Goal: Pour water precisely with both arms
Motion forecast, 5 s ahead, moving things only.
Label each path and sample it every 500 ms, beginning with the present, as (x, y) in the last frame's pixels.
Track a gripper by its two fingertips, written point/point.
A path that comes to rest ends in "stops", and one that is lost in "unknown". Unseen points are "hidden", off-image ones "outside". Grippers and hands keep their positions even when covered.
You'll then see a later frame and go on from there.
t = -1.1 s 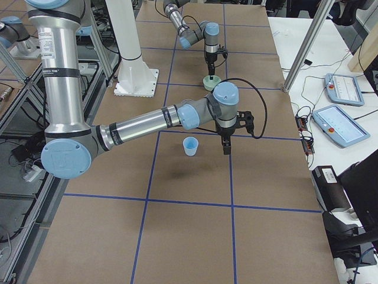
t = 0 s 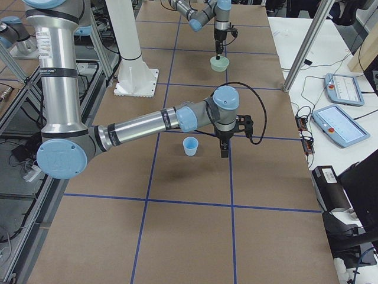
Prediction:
pale green bowl: (220, 63) (212, 47) (205, 32) stops
robot's left gripper: (217, 60)/(217, 60) (211, 36)/(211, 37) (204, 29)/(204, 29) (204, 31)/(204, 31) (204, 31)/(204, 31) (204, 31)/(204, 31) (205, 29)/(205, 31) (211, 22)/(211, 27) (218, 2)/(216, 9) outside outside
robot's right gripper: (223, 138)/(224, 156) (221, 139)/(223, 157) (221, 140)/(222, 158) (221, 140)/(222, 158) (222, 140)/(223, 157) (222, 140)/(223, 157) (223, 139)/(224, 157) (224, 141)/(225, 158) (223, 147)/(224, 164) (215, 160)/(215, 179) (205, 173)/(205, 193)

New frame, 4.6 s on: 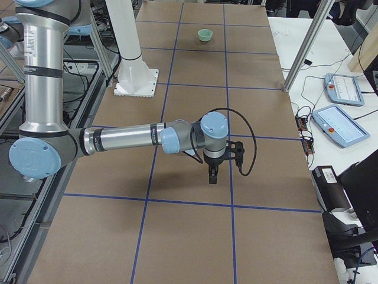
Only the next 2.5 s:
robot's right gripper: (213, 163)/(212, 182) (204, 174)/(203, 195) (203, 174)/(202, 195) (203, 172)/(200, 192) (200, 168)/(197, 189) (200, 168)/(197, 188)

